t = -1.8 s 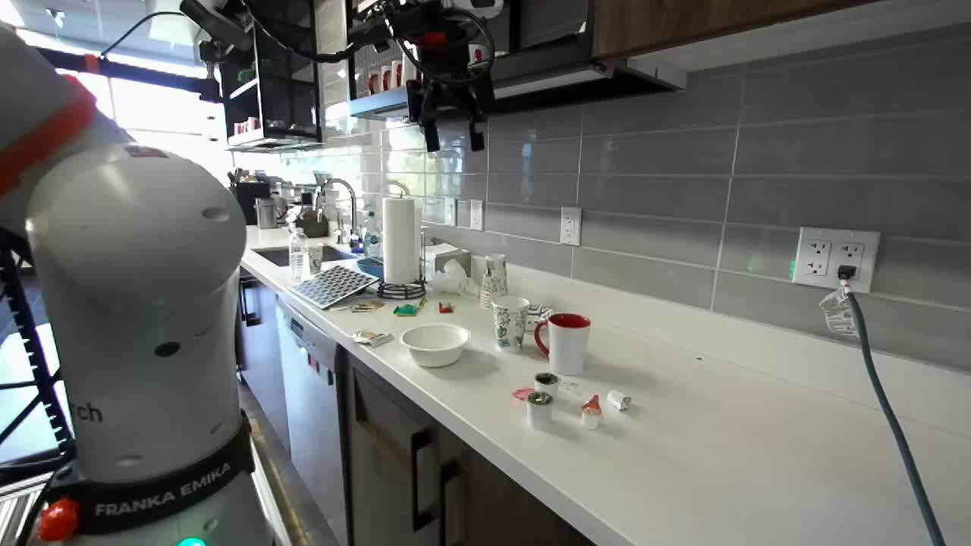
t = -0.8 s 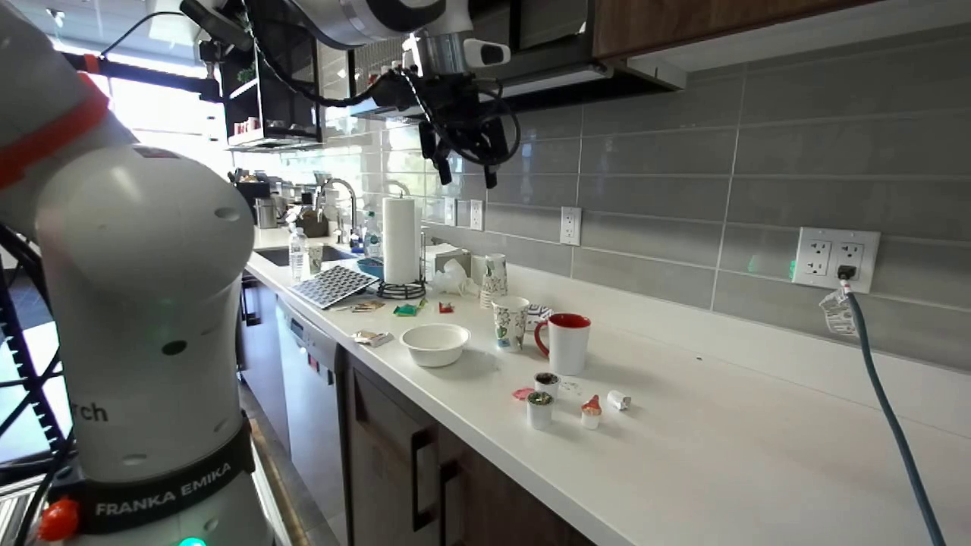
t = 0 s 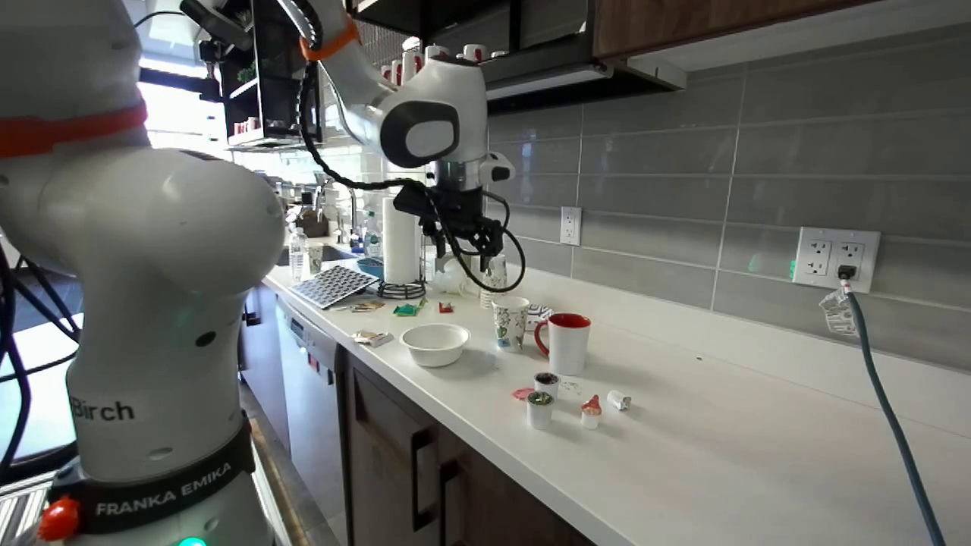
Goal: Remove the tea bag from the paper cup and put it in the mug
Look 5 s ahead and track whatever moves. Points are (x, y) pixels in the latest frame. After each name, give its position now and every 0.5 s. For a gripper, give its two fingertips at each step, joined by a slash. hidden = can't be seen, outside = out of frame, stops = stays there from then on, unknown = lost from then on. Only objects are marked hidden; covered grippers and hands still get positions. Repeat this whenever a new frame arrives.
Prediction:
gripper: (483, 269)/(443, 257) (473, 293)/(436, 276) (478, 294)/(440, 279) (482, 304)/(443, 290) (487, 302)/(448, 289) (503, 291)/(463, 287) (500, 295)/(460, 293) (499, 315)/(459, 314) (511, 328)/(472, 327) (520, 335)/(482, 333) (526, 340)/(489, 338)

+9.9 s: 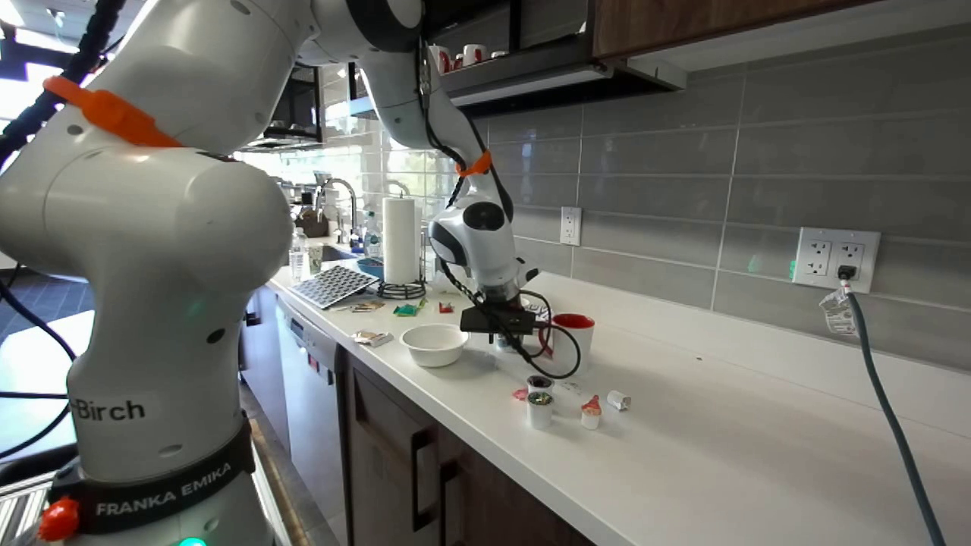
tea bag: hidden hidden hidden hidden hidden hidden hidden hidden (521, 300) (522, 286) (528, 276)
gripper: (510, 341)/(510, 341) (513, 337)/(512, 337) (518, 322)/(518, 322) (518, 324)/(518, 324) (524, 304)/(524, 304) (536, 285)/(535, 285) (527, 261)/(527, 261) (527, 247)/(527, 247) (529, 235)/(529, 235) (530, 218)/(529, 219) (528, 205)/(528, 205)

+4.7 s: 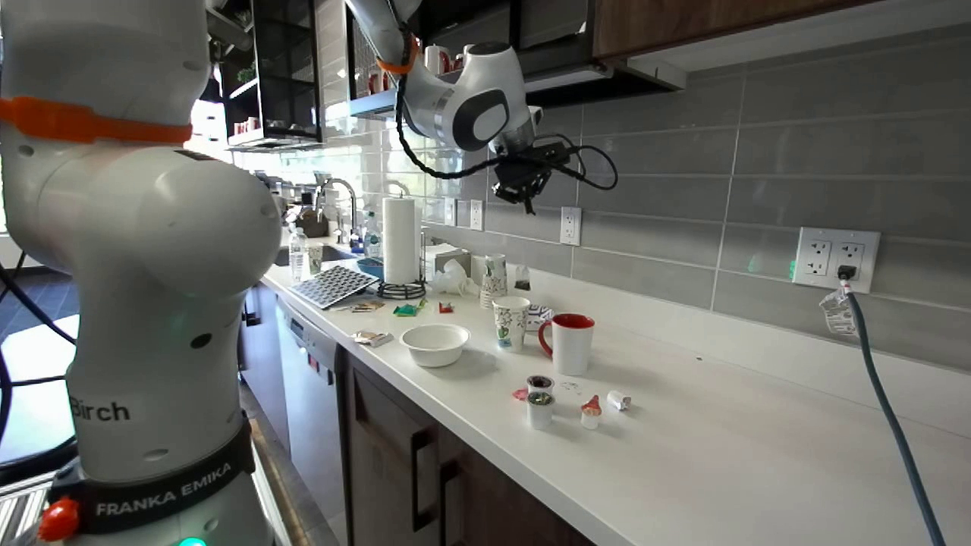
tea bag: (522, 278) (533, 274) (543, 270) (561, 275) (584, 287) (589, 295) (574, 304) (581, 305) (565, 313) (566, 320) hidden
gripper: (528, 210)/(528, 211) (531, 201)/(531, 201) (547, 198)/(547, 198) (583, 193)/(583, 193) (599, 206)/(599, 206) (595, 215)/(595, 216) (588, 223)/(588, 223) (584, 227)/(583, 227) (574, 237)/(574, 238) (568, 251)/(568, 251) (565, 274)/(565, 274)

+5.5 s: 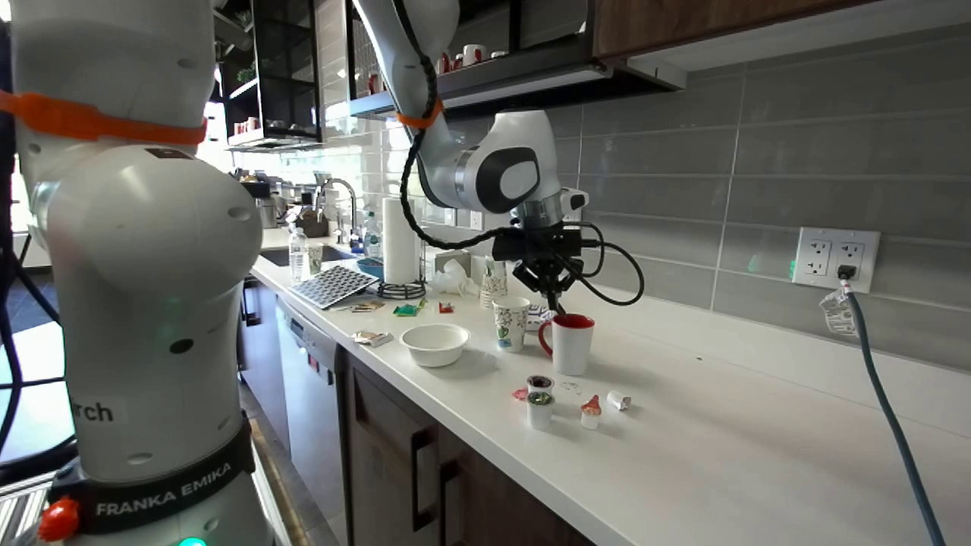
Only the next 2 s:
gripper: (554, 307)/(554, 307) (548, 328)/(548, 328) (556, 338)/(542, 338) (575, 325)/(536, 329) (575, 281)/(531, 289)

